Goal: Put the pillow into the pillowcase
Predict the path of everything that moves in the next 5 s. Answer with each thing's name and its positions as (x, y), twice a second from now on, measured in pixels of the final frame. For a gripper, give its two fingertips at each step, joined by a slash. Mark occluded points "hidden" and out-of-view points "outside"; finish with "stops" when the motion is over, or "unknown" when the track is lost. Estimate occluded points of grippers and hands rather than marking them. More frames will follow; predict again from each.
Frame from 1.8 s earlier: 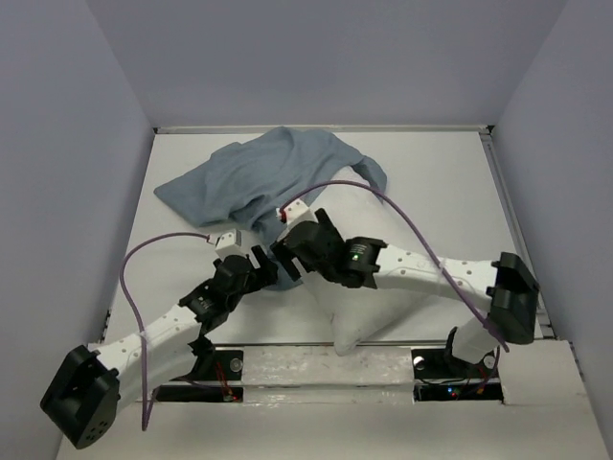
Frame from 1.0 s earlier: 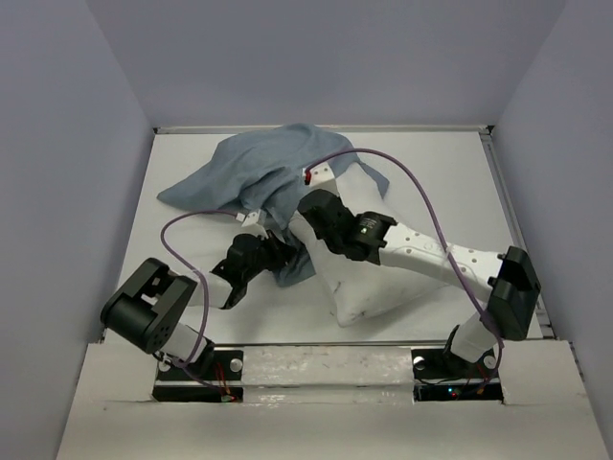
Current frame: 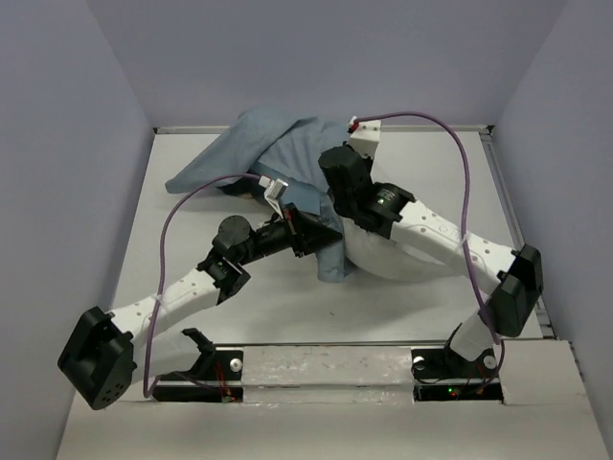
white pillow: (356, 209) (338, 199) (316, 217) (309, 225) (285, 236) (275, 239) (267, 239) (261, 240) (272, 231) (303, 214) (307, 219)
blue pillowcase: (273, 172) (267, 181) (257, 182) (250, 191) (245, 190) (243, 190) (242, 191) (244, 194) (258, 188) (314, 171) (321, 179)
robot's left gripper: (342, 234)/(342, 234) (304, 263)/(309, 265) (281, 222)/(300, 229) (272, 220)/(299, 224) (284, 234)/(315, 242) (299, 220)/(319, 226) (274, 211)/(274, 211) (279, 221)/(279, 221) (303, 222)/(303, 222) (307, 190)/(307, 190) (312, 206)/(312, 206)
robot's right gripper: (349, 160)/(349, 160) (332, 170)/(336, 171) (346, 200)/(378, 199) (367, 229)/(367, 229) (333, 236)/(354, 234) (353, 215)/(367, 216) (329, 220)/(346, 215) (314, 221)/(326, 214) (310, 235)/(310, 235) (333, 241)/(333, 241) (327, 233)/(327, 233)

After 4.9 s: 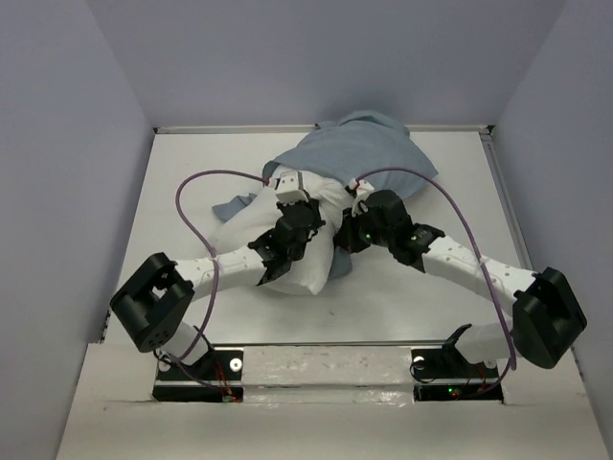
white pillow: (316, 213) (272, 243) (272, 232) (293, 211) (298, 212) (316, 201) (339, 198) (345, 198) (346, 199) (358, 230) (365, 247)
blue pillowcase: (337, 174) (256, 199) (258, 188) (296, 168) (304, 171) (306, 169) (308, 169) (308, 170) (308, 170) (292, 193) (290, 203)
robot's left gripper: (314, 199)/(314, 199) (243, 206)/(243, 206) (296, 198)/(296, 198) (307, 192)/(307, 192) (319, 167)/(350, 169) (262, 185)/(292, 182) (285, 182)/(315, 187) (307, 162)/(331, 176) (316, 152)/(316, 152) (314, 161)/(314, 161) (343, 167)/(343, 167)
robot's right gripper: (330, 241)/(330, 241) (252, 237)/(252, 237) (349, 249)/(349, 249) (331, 221)/(331, 221) (342, 220)/(366, 210) (333, 232)/(333, 232) (375, 193)/(398, 190) (367, 214)/(385, 210) (365, 222)/(382, 217) (331, 207)/(353, 198) (333, 206)/(333, 206)

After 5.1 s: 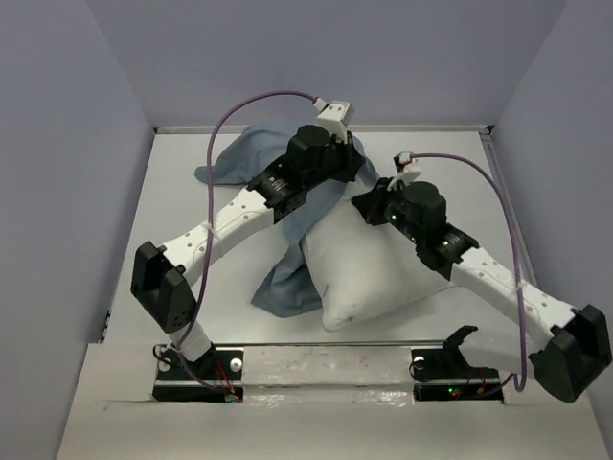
white pillow: (366, 249) (358, 223) (381, 228) (381, 228) (383, 228) (383, 228) (345, 197) (332, 193) (330, 190) (322, 193) (306, 201)
blue pillowcase: (292, 203) (348, 185) (324, 192) (321, 196) (323, 196) (324, 196) (316, 193) (304, 193) (299, 196) (293, 198) (280, 207)
robot's left gripper: (366, 159)/(366, 159) (369, 193)/(369, 193) (358, 199)/(358, 199) (329, 205)/(357, 214) (282, 261)/(308, 265) (319, 257)/(319, 257) (345, 229)/(345, 229) (323, 239)/(327, 240) (280, 185)/(305, 192) (313, 162)/(339, 171) (324, 164)/(344, 185)
robot's right gripper: (351, 198)/(351, 198) (358, 180)/(358, 180) (363, 184)/(363, 184) (362, 185)/(384, 186) (345, 244)/(370, 236) (358, 247)/(358, 247) (362, 185)/(362, 185) (329, 192)/(329, 192) (339, 199)/(365, 200) (376, 205)/(376, 205) (350, 231)/(350, 231)

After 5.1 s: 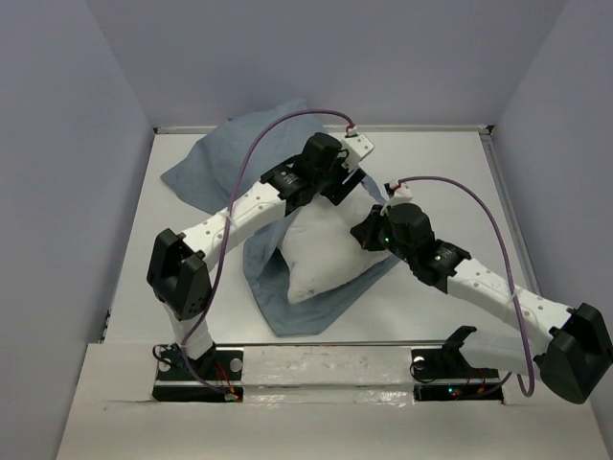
white pillow: (303, 203) (305, 206) (307, 206) (311, 208) (324, 200) (336, 193) (343, 190) (343, 190) (345, 189) (348, 184) (346, 181)
blue pillowcase: (278, 209) (280, 211) (280, 211) (283, 211) (307, 207) (330, 203) (343, 201) stops
robot's left gripper: (326, 169)/(345, 189) (340, 174)/(340, 174) (356, 164)/(356, 164) (370, 171)/(370, 171) (400, 183)/(400, 183) (387, 191)/(391, 192) (265, 222)/(296, 224) (274, 268)/(299, 267) (298, 269)/(309, 269) (325, 255)/(325, 255) (296, 271)/(316, 273)
robot's right gripper: (350, 231)/(350, 231) (354, 235)/(354, 235) (345, 222)/(372, 215) (343, 213)/(343, 213) (360, 186)/(360, 186) (360, 198)/(361, 198) (367, 204)/(389, 204) (307, 245)/(337, 232) (340, 225)/(340, 225) (352, 211)/(352, 211) (349, 198)/(349, 198)

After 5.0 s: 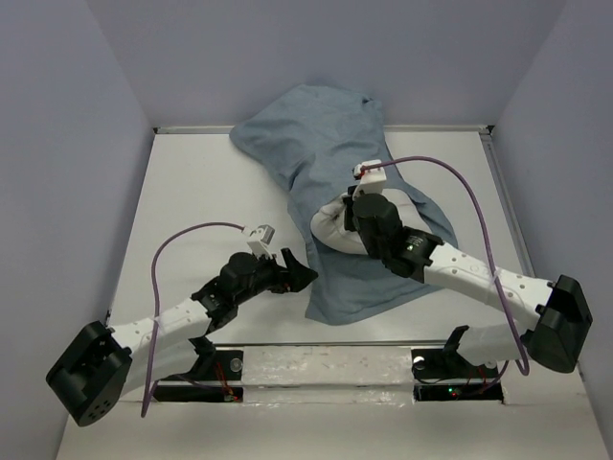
white pillow: (346, 181) (346, 181) (324, 179) (314, 177) (307, 177) (314, 188) (314, 190) (314, 190) (309, 189) (302, 189) (295, 188)
blue pillowcase: (343, 197) (343, 197) (322, 203) (313, 204) (306, 205) (307, 209) (309, 209) (309, 209) (305, 209) (299, 210) (293, 211)
robot's left gripper: (296, 272)/(316, 273) (316, 259)/(327, 260) (307, 261)/(307, 261) (313, 263)/(313, 263) (303, 268)/(306, 270) (276, 215)/(295, 227) (338, 203)/(364, 223) (377, 201)/(395, 229) (373, 218)/(373, 218) (324, 198)/(324, 198) (333, 200)/(333, 200)
robot's right gripper: (349, 198)/(349, 198) (348, 202)/(348, 202) (330, 190)/(330, 190) (316, 182)/(316, 182) (317, 171)/(332, 171) (347, 232)/(362, 227) (397, 229)/(403, 229) (412, 228)/(428, 235) (407, 226)/(424, 234) (387, 205)/(406, 209) (358, 217)/(358, 217)

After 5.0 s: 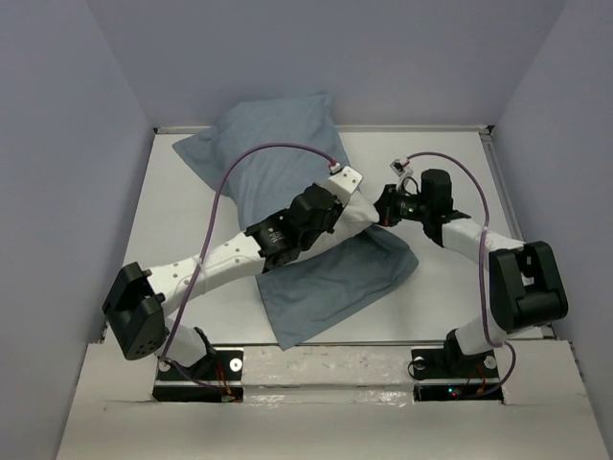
white pillow: (295, 188) (287, 171) (292, 188) (292, 189) (292, 189) (300, 182) (301, 180) (300, 183) stops
blue pillowcase: (293, 211) (297, 208) (297, 209) (297, 210) (297, 210) (303, 205) stops
robot's left gripper: (333, 200)/(333, 200) (325, 179)/(325, 179) (334, 190)/(363, 207) (244, 242)/(271, 240) (214, 263)/(226, 253) (255, 230)/(270, 223) (234, 230)/(254, 220) (232, 274)/(247, 262) (250, 269)/(263, 260) (258, 250)/(258, 250) (258, 247)/(258, 247)
robot's right gripper: (358, 217)/(358, 217) (379, 226)/(379, 226) (377, 228)/(379, 228) (370, 234)/(390, 234) (371, 246)/(378, 246) (365, 245)/(382, 245) (368, 240)/(381, 241) (372, 229)/(386, 230) (376, 218)/(390, 219) (378, 229)/(396, 230) (357, 248)/(373, 249)

